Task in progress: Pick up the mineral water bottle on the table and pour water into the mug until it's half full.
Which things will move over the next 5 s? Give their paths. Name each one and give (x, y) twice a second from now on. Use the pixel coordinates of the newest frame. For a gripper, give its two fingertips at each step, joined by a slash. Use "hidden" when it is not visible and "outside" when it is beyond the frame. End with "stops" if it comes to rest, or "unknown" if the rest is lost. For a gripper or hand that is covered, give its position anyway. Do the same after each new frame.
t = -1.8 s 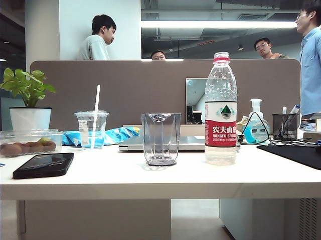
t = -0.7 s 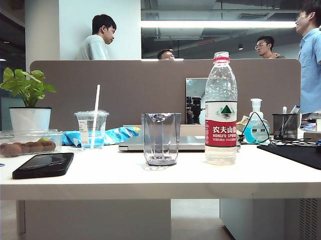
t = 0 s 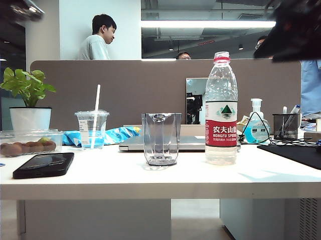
clear water bottle with red label: (221, 110) (221, 110) (221, 110) (221, 110) (223, 101) (224, 82) (222, 72) (223, 94) (223, 102) (223, 96) (222, 92)
robot's left gripper: (41, 18)/(41, 18) (55, 6)/(55, 6) (44, 30)/(44, 30) (41, 32)/(41, 32) (39, 40)/(39, 40) stops
robot's right gripper: (256, 53)/(275, 56) (225, 89)/(258, 91) (213, 113)/(244, 114) (200, 116)/(228, 119) (202, 117)/(217, 118) (214, 95)/(227, 86) (213, 89)/(219, 74) (219, 114)/(221, 97) (222, 121)/(219, 103) (223, 114)/(220, 97) (222, 108)/(217, 90)

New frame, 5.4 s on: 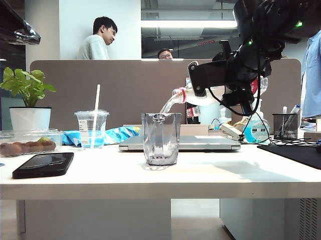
clear water bottle with red label: (222, 89) (221, 88) (221, 88) (221, 88) (217, 86) (215, 88) (218, 94) (218, 102) (217, 108) stops
robot's right gripper: (221, 103)/(216, 85) (221, 102)/(216, 84) (221, 101)/(216, 83) (221, 101)/(215, 83) (218, 101)/(214, 83) (206, 103)/(215, 88) (205, 103)/(223, 100) (199, 112)/(217, 112) (192, 115)/(217, 116) (191, 113)/(218, 114) (200, 111)/(229, 112)

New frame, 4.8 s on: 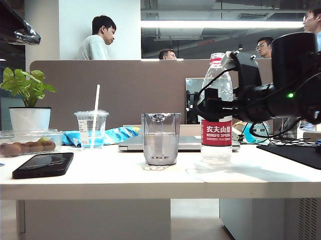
robot's left gripper: (39, 41)/(39, 41) (39, 41)/(39, 41) (38, 41)/(38, 41) (38, 41)/(38, 41) (38, 41)/(38, 41) (38, 41)/(38, 41) (38, 41)/(38, 41) (38, 41)/(38, 41) (11, 48)/(11, 48) outside outside
robot's right gripper: (195, 111)/(223, 112) (207, 108)/(238, 109) (246, 99)/(272, 100) (288, 78)/(289, 78) outside outside outside outside stops

